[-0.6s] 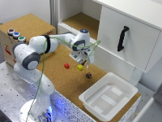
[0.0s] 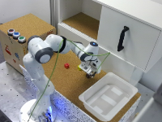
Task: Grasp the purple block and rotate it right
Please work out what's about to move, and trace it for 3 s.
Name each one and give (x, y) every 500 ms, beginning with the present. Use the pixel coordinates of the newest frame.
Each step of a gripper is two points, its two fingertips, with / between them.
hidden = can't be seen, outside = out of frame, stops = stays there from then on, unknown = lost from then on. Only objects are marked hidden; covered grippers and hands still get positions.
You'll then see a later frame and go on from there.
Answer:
gripper: (94, 74)/(87, 69) (93, 75)/(86, 71) (93, 75)/(88, 71) (93, 73)/(91, 70) (93, 72)/(92, 69) (93, 74)/(94, 71) (95, 73)/(97, 71)

